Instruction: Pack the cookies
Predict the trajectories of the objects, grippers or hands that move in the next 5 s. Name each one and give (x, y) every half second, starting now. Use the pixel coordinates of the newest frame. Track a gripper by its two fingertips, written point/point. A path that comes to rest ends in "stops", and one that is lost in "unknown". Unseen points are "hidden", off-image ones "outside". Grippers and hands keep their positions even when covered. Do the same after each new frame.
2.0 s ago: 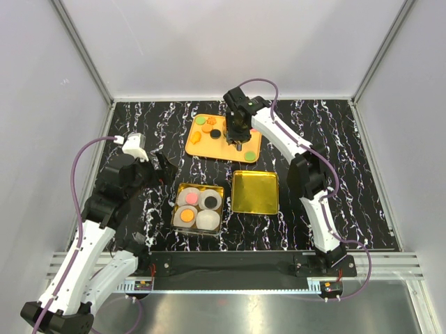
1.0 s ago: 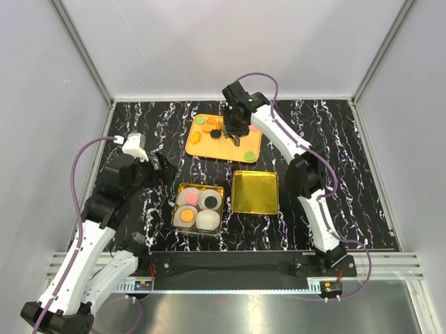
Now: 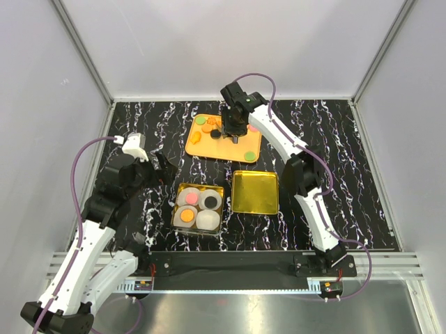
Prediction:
orange fish-shaped cookie: (219, 125) (219, 125) (222, 128) (225, 131) (221, 138) (206, 167) (212, 207) (207, 212) (203, 216) stops
metal tongs: (227, 134) (228, 135) (231, 136) (234, 139) (237, 148) (233, 179) (240, 214) (236, 219) (232, 222) (231, 217) (222, 212)
robot's right gripper: (225, 137)/(234, 137) (226, 138)/(232, 138) (229, 137)/(236, 137) (234, 141)/(241, 141) (236, 150)/(243, 150) (233, 187)/(241, 185) (237, 220)/(245, 217) (231, 227)/(240, 223) (231, 228)/(240, 223) (229, 223)/(238, 219) (219, 216)/(228, 212)

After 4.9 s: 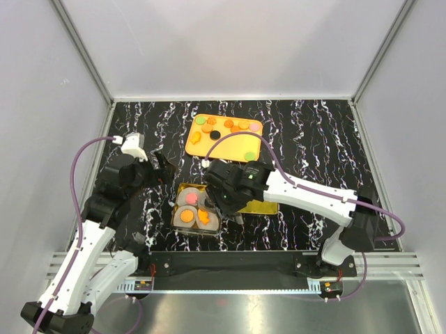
metal tongs: (222, 212) (221, 212) (220, 213) (220, 214) (222, 214) (222, 214) (223, 217) (224, 218) (224, 219) (226, 219) (229, 220)
robot's right gripper: (220, 216)/(228, 211) (218, 217)/(227, 212) (217, 219)/(225, 215) (218, 219)/(225, 215) (221, 220)/(228, 216) (222, 221)/(229, 216) (222, 223)/(230, 218) (223, 224)/(231, 219) (224, 225)/(230, 221) (226, 224)/(231, 221) (229, 225)/(234, 222)

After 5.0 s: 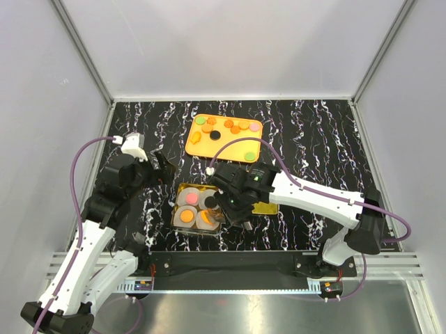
metal tongs: (229, 220) (229, 219) (230, 211) (254, 176) (305, 142) (314, 139) (318, 153) stops
robot's right gripper: (229, 225)/(234, 222) (227, 225)/(235, 221) (228, 219)/(235, 214) (252, 180)/(261, 178) (299, 143)/(307, 147) (311, 137)/(319, 141) (315, 147)/(325, 152) (313, 151)/(324, 157) (311, 153)/(325, 161) (313, 152)/(330, 162) (255, 161)/(265, 162)

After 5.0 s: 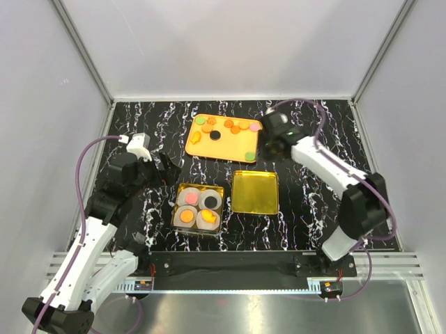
decorated tin lid with gold interior: (255, 192) (255, 192) (255, 192) (255, 192) (255, 191) (255, 182) (254, 173) (252, 172) (251, 172) (244, 174) (238, 173)
robot's left gripper: (157, 170)/(180, 169) (156, 171)/(179, 169) (156, 171)/(179, 169) (157, 171)/(180, 169) (162, 170)/(184, 169) (198, 171)/(217, 171) (213, 168)/(232, 165) (235, 162)/(246, 158) (241, 165)/(242, 164) (229, 165)/(231, 164) (225, 165)/(226, 165)
robot's right gripper: (258, 159)/(269, 160) (230, 186)/(237, 186) (231, 187)/(239, 186) (274, 188)/(283, 190) (275, 192)/(280, 194) (279, 188)/(279, 188) (279, 178)/(279, 178) (275, 178)/(275, 178) (275, 177)/(277, 177) (250, 177)/(266, 173) (222, 200)/(235, 188)

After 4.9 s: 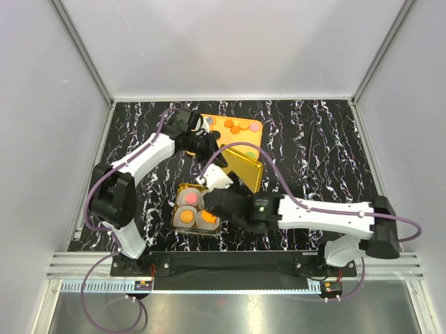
orange fish-shaped cookie: (208, 216) hidden hidden (208, 216) (208, 216) (208, 216) (219, 215) (232, 214) (233, 214) hidden hidden
decorated tin lid with gold interior: (238, 173) (236, 173) (235, 171) (235, 167) (239, 164) (225, 178) (225, 169) (231, 175) (227, 187) (221, 198) (223, 199)
gold cookie tin with paper cups: (198, 209) (198, 209) (198, 209) (198, 209) (198, 209) (198, 209) (209, 208) (222, 207) (222, 207) (222, 207) (228, 208)
robot's left gripper: (225, 165)/(226, 164) (224, 166)/(226, 165) (222, 166)/(227, 162) (190, 150)/(206, 138) (156, 176)/(167, 167) (162, 215)/(162, 214) (183, 212)/(183, 212) (196, 198)/(197, 197) (177, 192)/(181, 187) (185, 201)/(190, 196) (195, 203)/(198, 201)
robot's right gripper: (223, 199)/(237, 186) (228, 194)/(236, 184) (233, 184)/(234, 183) (231, 182)/(232, 180) (239, 169)/(241, 169) (228, 179)/(229, 179) (232, 169)/(233, 170) (240, 174)/(241, 175) (240, 184)/(240, 185) (231, 194)/(232, 195) (231, 200)/(231, 201)

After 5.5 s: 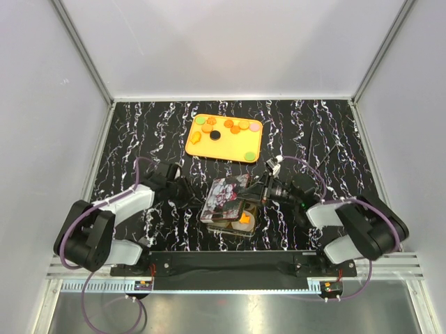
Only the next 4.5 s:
decorated tin lid with gold interior: (225, 198) (231, 203) (236, 206) (238, 208) (240, 208) (242, 208) (241, 208) (237, 206) (237, 205) (234, 201)
robot's left gripper: (200, 205)/(203, 202) (206, 204)/(210, 201) (208, 202)/(212, 200) (210, 200)/(214, 198) (212, 199)/(216, 197) (213, 201)/(218, 199) (214, 200)/(219, 198) (209, 195)/(214, 193) (207, 197)/(215, 193) (207, 192)/(214, 188)
robot's right gripper: (237, 195)/(238, 196) (244, 201)/(245, 204) (253, 205)/(257, 208) (260, 212)/(265, 216) (263, 210)/(270, 215) (262, 208)/(270, 213) (261, 212)/(265, 215) (253, 208)/(259, 212) (250, 207)/(260, 212) (248, 204)/(256, 209)

